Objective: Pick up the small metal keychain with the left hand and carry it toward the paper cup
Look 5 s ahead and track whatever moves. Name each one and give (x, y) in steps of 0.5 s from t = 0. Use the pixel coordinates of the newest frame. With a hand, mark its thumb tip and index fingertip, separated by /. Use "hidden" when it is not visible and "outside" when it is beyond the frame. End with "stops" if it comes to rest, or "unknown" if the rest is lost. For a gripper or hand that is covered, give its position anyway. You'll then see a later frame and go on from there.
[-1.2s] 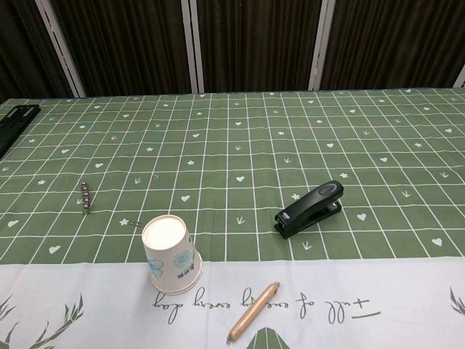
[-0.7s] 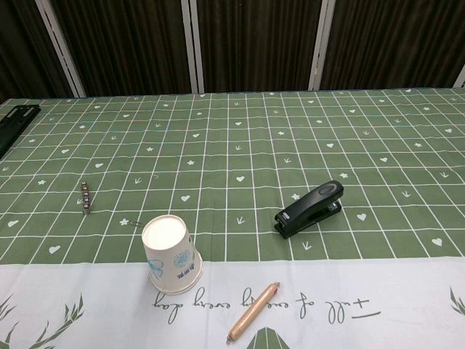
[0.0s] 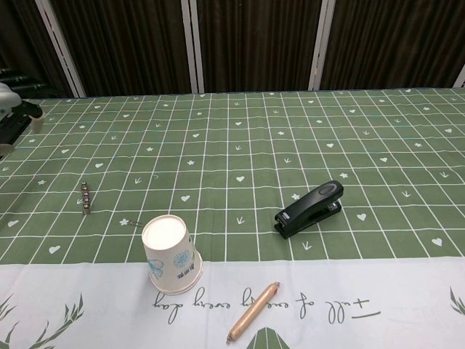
small metal keychain: (86, 198) (86, 198) (86, 198) (86, 198) (87, 198) (92, 197) (93, 199) (102, 169) (116, 152) (115, 169) (116, 180)
left robot hand: (11, 148)/(37, 130) (65, 179)/(87, 164) (75, 185)/(91, 172) (78, 188)/(87, 177) (80, 189)/(86, 181) (83, 191)/(89, 185) (82, 194)/(88, 187) (90, 162)/(96, 155) (108, 136)/(115, 133) (112, 153)/(119, 151) (113, 166)/(121, 164)

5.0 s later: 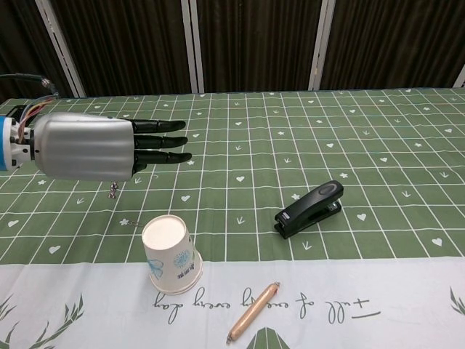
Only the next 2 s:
small metal keychain: (116, 180) (120, 188) (123, 195) (126, 200) (126, 202)
left robot hand: (113, 166)/(121, 164) (118, 174)/(125, 172) (121, 180)/(128, 178) (124, 185)/(131, 183) (124, 188)/(131, 185)

